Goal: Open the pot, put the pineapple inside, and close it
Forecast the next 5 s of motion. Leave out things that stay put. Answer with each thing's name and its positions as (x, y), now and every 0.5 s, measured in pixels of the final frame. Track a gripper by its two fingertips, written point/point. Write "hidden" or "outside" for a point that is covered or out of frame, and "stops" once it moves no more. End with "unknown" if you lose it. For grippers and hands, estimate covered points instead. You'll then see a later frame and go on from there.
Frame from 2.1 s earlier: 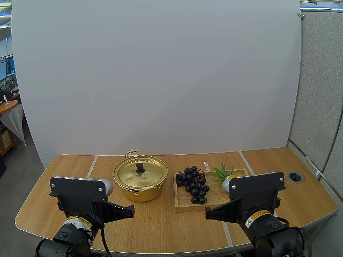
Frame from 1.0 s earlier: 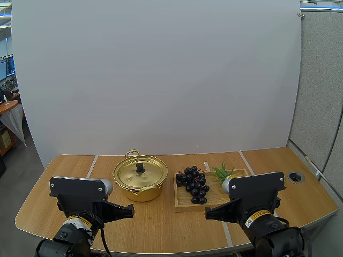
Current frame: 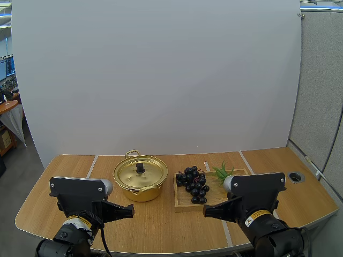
gold pot lid with black knob: (140, 172) (140, 172) (140, 172) (140, 172) (140, 172) (140, 172) (140, 172) (140, 172) (140, 172) (139, 172) (135, 138)
left gripper: (132, 211)/(103, 185) (114, 162)/(81, 131) (104, 141)/(72, 106) (115, 144)/(88, 120) (121, 152)/(105, 132) (129, 157)/(122, 142) (141, 157)/(139, 143) (148, 161)/(147, 149) (147, 169)/(142, 163) (143, 168)/(139, 166) (138, 134)/(134, 131)
right gripper: (205, 211)/(230, 194) (217, 165)/(244, 146) (225, 134)/(255, 118) (219, 134)/(250, 122) (217, 138)/(239, 126) (217, 141)/(229, 130) stops

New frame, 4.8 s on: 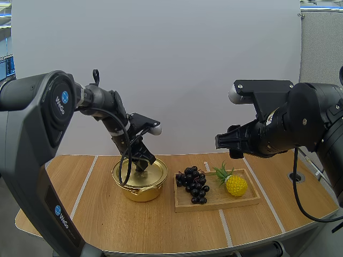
gold pot lid with black knob: (139, 171) (129, 87) (107, 4) hidden hidden hidden hidden hidden hidden hidden hidden
left gripper: (143, 168)/(139, 165) (131, 83)/(127, 80) (109, 1)/(104, 0) outside outside outside outside outside outside outside outside
right gripper: (217, 141)/(229, 131) (217, 141)/(229, 131) (217, 141)/(229, 131) (225, 148)/(235, 134) (220, 157)/(228, 146) (213, 161)/(220, 149) (224, 171)/(230, 160) (227, 179)/(231, 167) (223, 181)/(227, 170) (222, 188)/(229, 175) (222, 190)/(232, 177)

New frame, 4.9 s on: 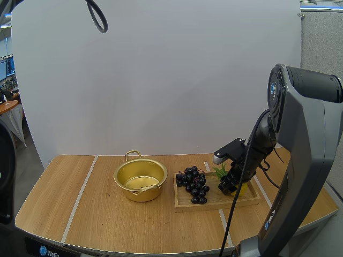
yellow toy pineapple: (233, 182) (232, 179) (206, 141) (145, 133) (139, 152) (139, 168) (143, 174) (142, 182) stops
right gripper: (222, 190)/(232, 177) (222, 187)/(232, 175) (195, 154)/(204, 138) (132, 145)/(142, 128) (126, 160)/(137, 147) (125, 170)/(137, 159) (128, 176)/(140, 164) (130, 178)/(139, 164) (130, 151)/(134, 135) (148, 153)/(152, 135) (188, 193)/(184, 170)

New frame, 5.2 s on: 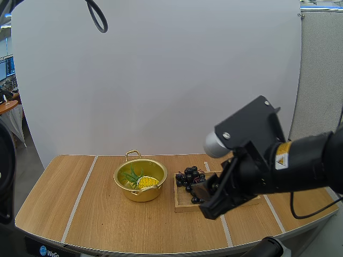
gold pot lid with black knob: hidden hidden hidden hidden (105, 15) (113, 65) (123, 141) (139, 156) (140, 167) (140, 169) (140, 172)
left gripper: outside outside outside outside (106, 10)/(101, 8) (115, 59)/(111, 56) (126, 136)/(123, 133) (142, 152)/(138, 149) (144, 163)/(140, 160) (145, 166)/(141, 162) (145, 166)/(141, 159)
right gripper: (207, 214)/(197, 189) (218, 218)/(218, 180) (223, 220)/(226, 176) stops

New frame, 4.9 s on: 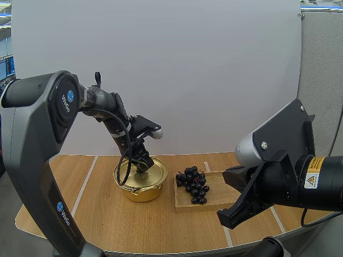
left gripper: (146, 169)/(141, 164) (142, 152)/(141, 140) (136, 136)/(137, 117) (125, 128)/(122, 103) (115, 152)/(100, 114) (113, 161)/(86, 120) (111, 152)/(79, 123) (122, 183)/(91, 154) (129, 204)/(100, 177) (131, 210)/(102, 184) (130, 209)/(101, 183)
right gripper: (223, 220)/(226, 176) (223, 220)/(226, 176) (223, 220)/(226, 176) (220, 215)/(227, 175) (212, 202)/(228, 170) (213, 173)/(234, 148) (215, 150)/(242, 127) (208, 193)/(234, 170) (205, 215)/(229, 191) (205, 218)/(228, 194) (205, 218)/(229, 194)

